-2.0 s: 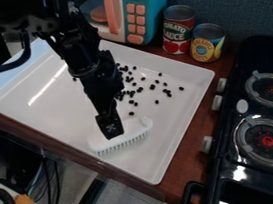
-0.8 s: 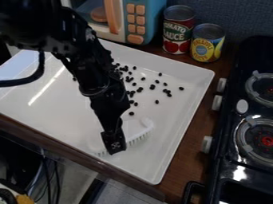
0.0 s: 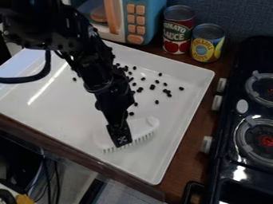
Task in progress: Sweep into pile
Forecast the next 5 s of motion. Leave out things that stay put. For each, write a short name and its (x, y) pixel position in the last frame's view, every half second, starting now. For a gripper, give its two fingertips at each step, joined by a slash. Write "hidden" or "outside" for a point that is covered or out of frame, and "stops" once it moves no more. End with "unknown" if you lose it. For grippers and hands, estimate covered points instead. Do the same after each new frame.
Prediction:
white scrub brush: (127, 135) (134, 124) (130, 110) (118, 101) (108, 92) (98, 84) (91, 76) (100, 72) (121, 81) (144, 93) (166, 105)
black beans: (114, 78) (114, 78) (114, 78) (113, 77) (112, 76) (111, 75) stops
black robot gripper: (124, 145)/(116, 127) (132, 132)/(124, 116) (129, 118)/(120, 103) (117, 108)/(108, 94) (107, 99)/(98, 85) (98, 90)/(88, 77) (89, 82)/(80, 69) (98, 79)/(87, 67) (121, 89)/(106, 77) (148, 102)/(128, 90) (174, 115)/(151, 103)

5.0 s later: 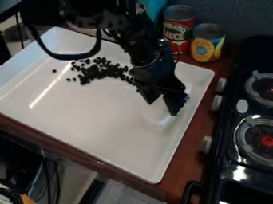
white scrub brush: (166, 105) (169, 101) (172, 97) (171, 92) (164, 86) (170, 87) (174, 90) (169, 96) (157, 95) (137, 87) (121, 75)
black robot gripper: (174, 115)/(151, 103) (178, 111)/(154, 101) (182, 107)/(158, 98) (182, 101)/(158, 93) (173, 94)/(149, 87) (177, 94)/(153, 89) (182, 96)/(158, 92) (179, 101)/(154, 98) (170, 101)/(145, 96) (148, 94)/(125, 88) (129, 81)/(106, 76)

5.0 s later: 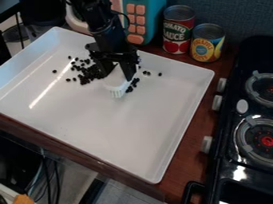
white scrub brush: (121, 75) (124, 76) (151, 77) (154, 90) (142, 99) (118, 87) (111, 78) (110, 68) (127, 74) (143, 83) (157, 88)
black robot gripper: (129, 81)/(106, 76) (130, 80)/(107, 76) (158, 84)/(135, 78) (160, 98)/(137, 91) (148, 107)/(126, 100) (123, 94)/(101, 88) (117, 84)/(95, 79) (116, 75)/(94, 71) (133, 80)/(109, 77) (148, 89)/(126, 84) (166, 94)/(143, 89)

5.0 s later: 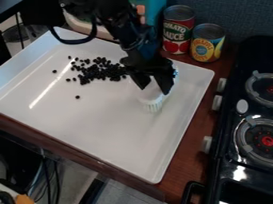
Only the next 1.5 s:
white scrub brush: (157, 88) (148, 80) (138, 78) (127, 92)
black robot gripper: (166, 94)/(143, 89) (157, 86)/(133, 81) (144, 85)/(121, 79) (130, 103)/(108, 93)

